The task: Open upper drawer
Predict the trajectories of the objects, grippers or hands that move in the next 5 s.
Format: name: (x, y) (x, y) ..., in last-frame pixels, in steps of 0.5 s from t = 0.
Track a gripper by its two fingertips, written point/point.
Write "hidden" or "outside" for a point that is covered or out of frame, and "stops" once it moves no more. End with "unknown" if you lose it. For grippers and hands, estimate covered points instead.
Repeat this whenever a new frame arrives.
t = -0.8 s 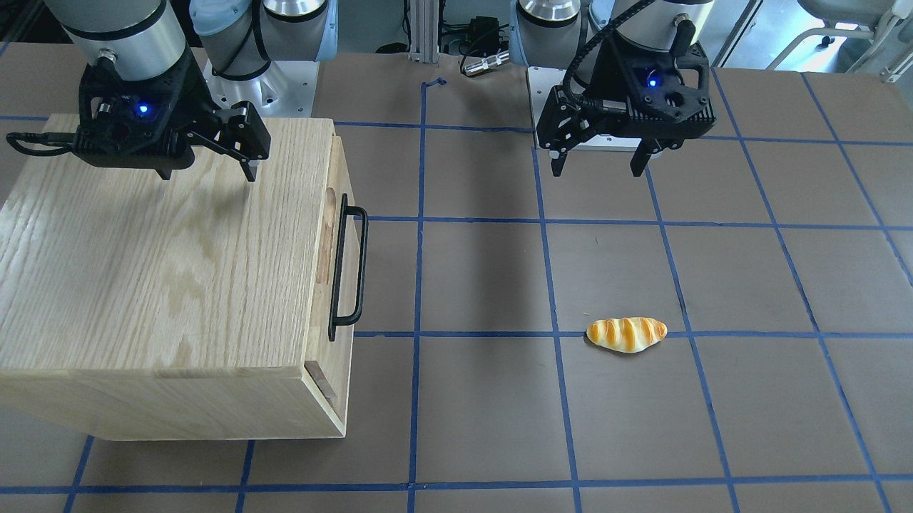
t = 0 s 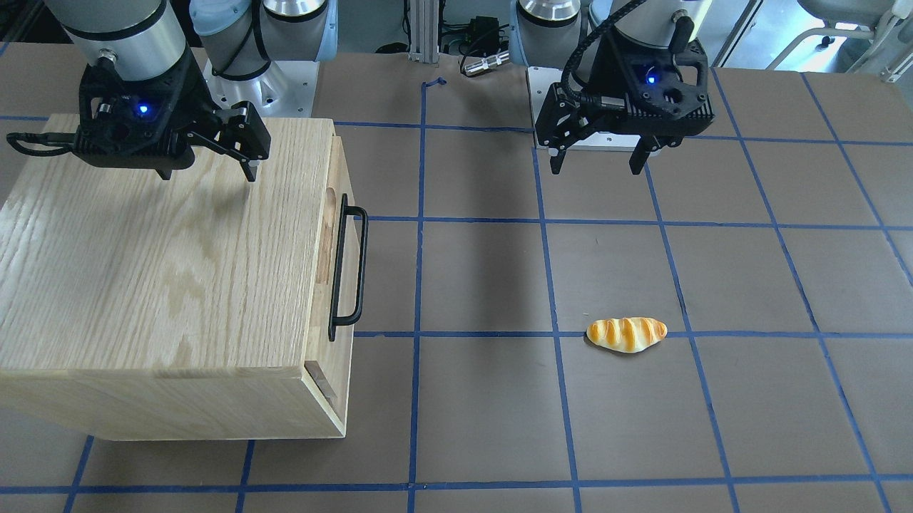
wooden upper drawer with black handle: (230, 268) (230, 268) (230, 268) (230, 268) (230, 268) (230, 268) (230, 268) (230, 268) (254, 268) (312, 268) (370, 268)
robot's left gripper: (632, 165)/(558, 168) (631, 164)/(556, 166) (630, 164)/(556, 166) (629, 169)/(555, 171) (588, 215)/(517, 213) (485, 249)/(418, 237) (421, 263)/(358, 254) (415, 267)/(354, 259) (424, 267)/(365, 258) (482, 273)/(425, 267) (547, 266)/(490, 262)

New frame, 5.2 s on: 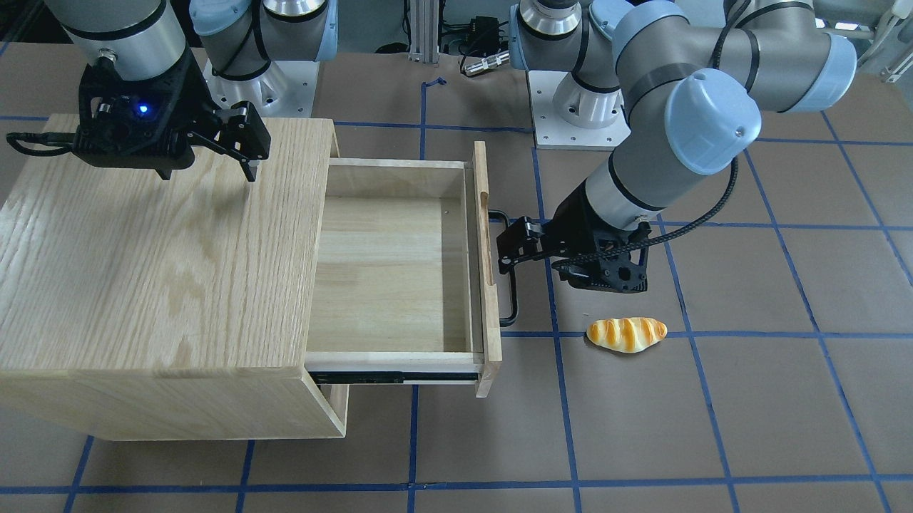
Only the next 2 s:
wooden upper drawer with black handle: (388, 268) (420, 268) stops
robot's left gripper: (563, 263)/(507, 260) (595, 258)/(541, 257) (644, 203)/(580, 204) (667, 166)/(596, 174) (661, 175)/(590, 182)

